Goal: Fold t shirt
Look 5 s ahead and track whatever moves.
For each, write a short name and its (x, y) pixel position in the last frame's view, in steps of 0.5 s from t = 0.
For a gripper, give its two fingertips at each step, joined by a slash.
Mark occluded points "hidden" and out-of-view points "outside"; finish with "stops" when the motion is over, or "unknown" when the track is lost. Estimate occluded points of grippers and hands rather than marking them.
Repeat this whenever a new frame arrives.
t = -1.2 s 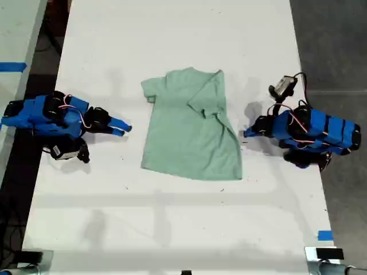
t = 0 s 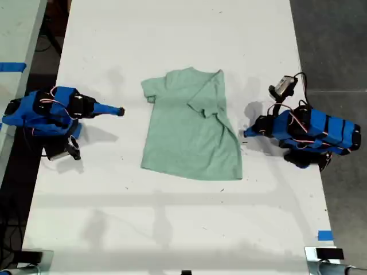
robot's left gripper: (122, 111)/(122, 111) (140, 79)/(148, 81) (151, 80)/(158, 82) (153, 78)/(158, 78) (148, 81)/(152, 81) (159, 71)/(159, 71) (191, 86)/(196, 86) (136, 20)/(136, 20) (116, 99)/(116, 99) (126, 126)/(126, 126) (123, 136)/(123, 136)

